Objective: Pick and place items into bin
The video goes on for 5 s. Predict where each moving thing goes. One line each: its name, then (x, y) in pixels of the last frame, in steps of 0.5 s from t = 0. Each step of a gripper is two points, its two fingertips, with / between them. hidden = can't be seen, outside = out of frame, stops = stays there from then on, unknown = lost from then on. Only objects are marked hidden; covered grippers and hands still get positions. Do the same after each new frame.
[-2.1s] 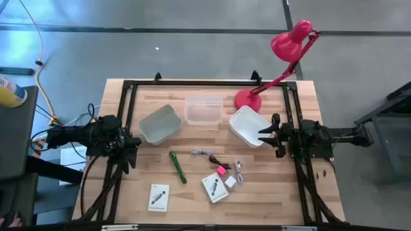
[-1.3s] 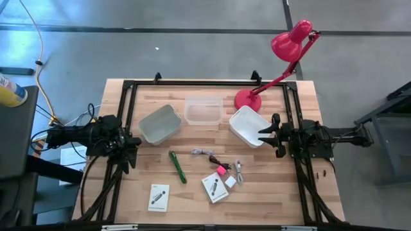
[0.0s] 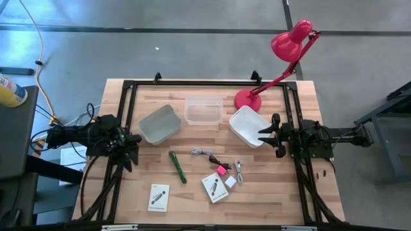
robot's left gripper: (136, 166)/(131, 172) (148, 147)/(145, 157) (139, 135)/(136, 148) (109, 120)/(110, 134) (111, 107)/(110, 120) (151, 110)/(148, 122) (183, 152)/(173, 162) (177, 175)/(170, 185) (178, 160)/(173, 170) (179, 165)/(173, 173) (183, 162)/(177, 170)
robot's right gripper: (258, 138)/(257, 132) (258, 138)/(257, 132) (264, 128)/(263, 124) (277, 116)/(274, 113) (277, 112)/(274, 109) (278, 112)/(274, 109) (271, 122)/(267, 117) (251, 133)/(250, 128) (241, 140)/(240, 134) (249, 131)/(248, 125) (249, 130)/(248, 124)

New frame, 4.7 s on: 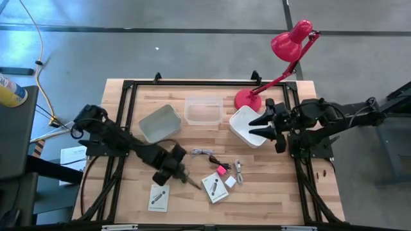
green cable: (177, 167) (179, 167) (179, 167) (188, 163) (197, 160) (205, 145) (211, 114) (209, 110) (207, 106) hidden hidden
robot's left gripper: (180, 164)/(174, 172) (183, 162)/(177, 169) (183, 163)/(177, 170) (180, 167)/(179, 168) (185, 167)/(185, 168) (199, 142)/(199, 143) (201, 117)/(201, 117) (206, 109)/(206, 110) (204, 106)/(204, 107) (204, 104)/(204, 111) (213, 117)/(211, 125)

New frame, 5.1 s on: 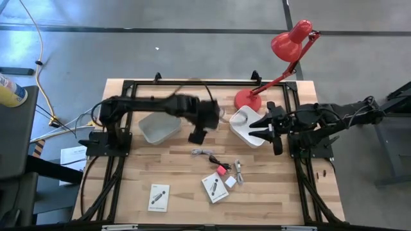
lavender cable: (202, 152) hidden hidden hidden hidden hidden hidden hidden hidden hidden (200, 116)
robot's left gripper: (210, 124)/(208, 132) (206, 146)/(204, 154) (201, 148)/(200, 156) (200, 151)/(200, 158) (201, 154)/(201, 155) (205, 147)/(205, 147) (206, 116)/(206, 116) (200, 105)/(200, 106) (204, 102)/(203, 109) (206, 117)/(203, 125) (197, 125)/(192, 133)
robot's right gripper: (249, 133)/(248, 127) (249, 135)/(249, 129) (249, 135)/(249, 129) (249, 134)/(249, 128) (249, 133)/(249, 127) (249, 133)/(249, 127) (249, 133)/(249, 127) (249, 133)/(249, 127) (250, 133)/(251, 128) (247, 154)/(248, 149) (242, 163)/(246, 160)

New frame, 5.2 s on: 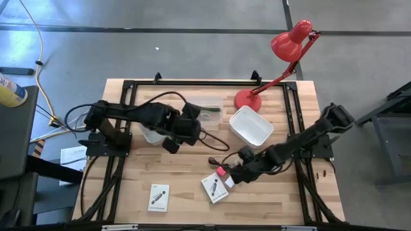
light gray cable: (239, 173) (239, 173) hidden hidden hidden hidden hidden hidden (230, 116) (217, 105) (210, 110)
robot's left gripper: (193, 126)/(188, 133) (181, 118)/(178, 126) (175, 113)/(172, 121) (173, 114)/(171, 122) (173, 114)/(171, 122) (173, 114)/(171, 122) (173, 113)/(171, 121) (173, 113)/(171, 121) (171, 114)/(170, 123) (167, 122)/(168, 131) (166, 124)/(169, 134)
robot's right gripper: (235, 171)/(239, 168) (238, 173)/(242, 171) (237, 171)/(242, 169) (237, 171)/(242, 169) (238, 169)/(240, 168) (238, 169)/(239, 168) (236, 167)/(238, 166) (230, 138)/(231, 137) (226, 113)/(227, 112) (213, 104)/(214, 103) (208, 109)/(208, 108)

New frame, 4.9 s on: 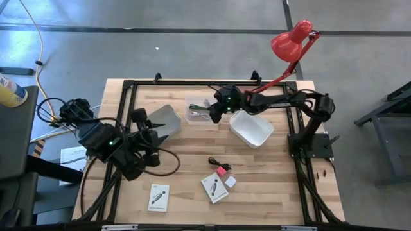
black cable: (220, 164) (220, 164) (220, 164) (220, 164) (220, 164) (220, 164) (220, 164) (219, 158) (218, 148) (215, 125) (211, 107)
robot's right gripper: (207, 109)/(208, 107) (208, 109)/(209, 107) (205, 113)/(206, 109) (219, 142)/(219, 138) (219, 157)/(219, 153) (214, 165)/(215, 161) (217, 164)/(217, 160) (217, 161)/(218, 160) (214, 148)/(215, 147) (212, 114)/(213, 113) (208, 105)/(209, 104)

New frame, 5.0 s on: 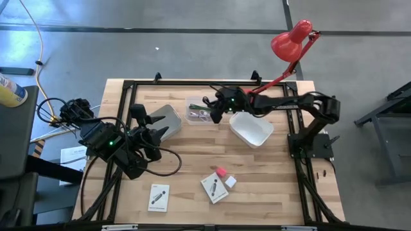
black cable: (211, 107) (210, 108) (205, 113) stops
robot's right gripper: (208, 105)/(209, 104) (207, 107)/(208, 106) (204, 108)/(206, 104) (215, 129)/(215, 125) (233, 164)/(233, 159) (233, 175)/(233, 169) (230, 183)/(232, 178) (230, 187)/(233, 178) (233, 185)/(230, 176) (233, 187)/(229, 179) (230, 187)/(226, 179)

